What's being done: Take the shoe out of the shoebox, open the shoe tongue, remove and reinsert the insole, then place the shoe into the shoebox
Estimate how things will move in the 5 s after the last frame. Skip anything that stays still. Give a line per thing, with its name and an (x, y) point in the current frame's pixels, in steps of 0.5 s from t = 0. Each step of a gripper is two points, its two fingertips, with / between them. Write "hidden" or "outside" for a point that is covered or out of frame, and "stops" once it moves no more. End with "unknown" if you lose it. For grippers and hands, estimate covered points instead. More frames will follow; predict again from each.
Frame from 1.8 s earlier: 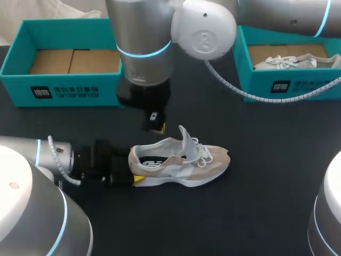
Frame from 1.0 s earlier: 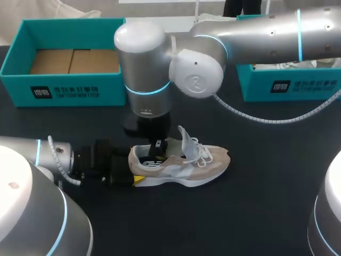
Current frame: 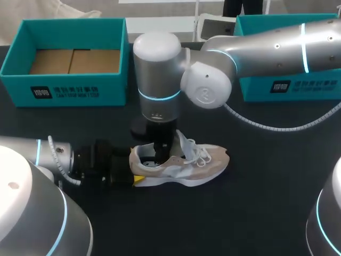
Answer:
black and blue insole: (180, 165) (180, 167) (180, 166) (179, 162) (177, 159) (173, 157) (167, 154) (160, 152) (157, 150) stops
robot's right gripper: (164, 169)/(166, 161) (165, 170)/(165, 170) (168, 167)/(168, 167) (170, 156)/(170, 156) (169, 148)/(169, 148) (161, 143)/(161, 143) (167, 143)/(167, 142) (155, 140)/(155, 140) (144, 141)/(145, 137) (145, 146)/(149, 133) (139, 152)/(140, 143)

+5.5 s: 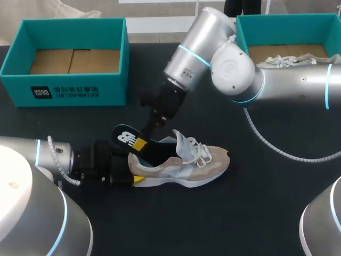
black and blue insole: (155, 150) (148, 135) (141, 120) (140, 104) (151, 89) (162, 82) (168, 80) (175, 81) (184, 88) (193, 95) (200, 99)
robot's right gripper: (136, 152)/(136, 150) (125, 132)/(125, 132) (123, 124)/(123, 124) (112, 89)/(112, 89) (127, 71)/(126, 71) (147, 59)/(146, 59) (152, 62)/(152, 62) (166, 52)/(166, 52) (187, 57)/(187, 57) (180, 64)/(180, 65) (188, 67)/(187, 68)

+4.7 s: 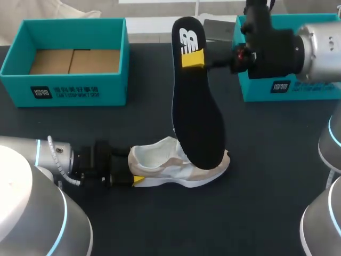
beige and white sneaker: (178, 163) (178, 163) (178, 163) (178, 163) (178, 163) (178, 163) (178, 163) (178, 163) (178, 163) (178, 163) (174, 154)
robot's left gripper: (141, 160)/(143, 180) (141, 160)/(143, 180) (136, 159)/(139, 183) (132, 154)/(135, 178) (133, 150)/(137, 176) (136, 141)/(138, 167) (135, 145)/(136, 171) (136, 141)/(137, 167) (149, 130)/(151, 155) (166, 135)/(168, 151) (172, 145)/(173, 154)
robot's right gripper: (182, 65)/(182, 65) (188, 68)/(188, 68) stops

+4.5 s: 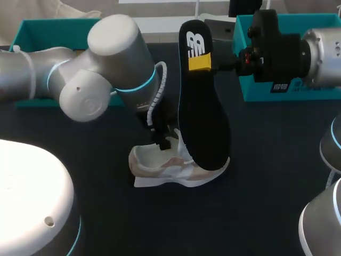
beige and white sneaker: (178, 163) (174, 154) (169, 146) (165, 138) (164, 134) (167, 138) (172, 147) (169, 155) stops
black and blue insole: (202, 99) (202, 99) (202, 99) (202, 99) (202, 99) (202, 99) (202, 99) (202, 99) (202, 99) (208, 94) (233, 67)
robot's left gripper: (166, 135)/(168, 151) (172, 145)/(173, 154) (171, 149)/(171, 150) (169, 129)/(168, 129) (168, 128)/(167, 128) (175, 131)/(174, 131) (179, 142)/(177, 142) (180, 152)/(176, 151) (203, 124)/(180, 122) (202, 83)/(172, 89) (184, 63)/(153, 75)
robot's right gripper: (188, 68)/(188, 69) (188, 68)/(188, 69) (188, 68)/(188, 69) (188, 68)/(188, 69) (188, 68)/(188, 69) (188, 68)/(188, 69) (188, 68)/(188, 69) (188, 68)/(188, 69) (188, 68)/(188, 69) (189, 67)/(189, 67) (227, 38)/(227, 39)

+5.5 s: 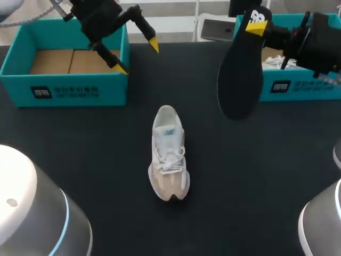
black and blue insole: (244, 65) (241, 66) (238, 65) (218, 65) (202, 64) (193, 67) (187, 67) (181, 67) (176, 66) (167, 64) (151, 60)
robot's left gripper: (157, 54)/(129, 74) (152, 52)/(132, 77) (147, 42)/(135, 72) (153, 46)/(149, 76) (161, 52)/(160, 80) (174, 50)/(173, 77) (175, 49)/(174, 76) (176, 56)/(175, 76) (177, 67)/(177, 70) (170, 65)/(170, 67) (152, 63)/(152, 65)
robot's right gripper: (246, 31)/(246, 32) (244, 33)/(244, 34) (243, 32)/(243, 33) (218, 39)/(218, 40) (201, 33)/(201, 34) (186, 43)/(186, 44) (178, 42)/(178, 43) (177, 43)/(177, 45) (173, 45)/(173, 46) (174, 40)/(173, 52) (195, 32)/(194, 61)

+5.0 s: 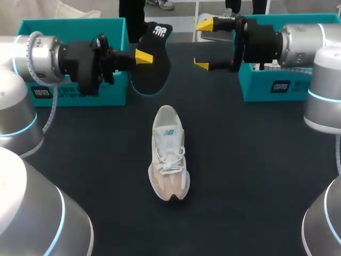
black and blue insole: (151, 60) (148, 59) (148, 59) (148, 59) (148, 59) (148, 59) (144, 63) (141, 67) (140, 64) (139, 66) (138, 73)
robot's left gripper: (152, 63)/(152, 65) (149, 62)/(149, 64) (148, 62)/(149, 64) (148, 62)/(149, 64) (148, 62)/(149, 64) (148, 62)/(149, 64) (145, 62)/(145, 65) (140, 66)/(139, 69) (140, 63)/(139, 65) (140, 62)/(140, 63) (139, 65)/(138, 65)
robot's right gripper: (195, 32)/(194, 61) (206, 30)/(204, 60) (206, 31)/(204, 60) (216, 36)/(214, 65) (223, 34)/(221, 63) stops

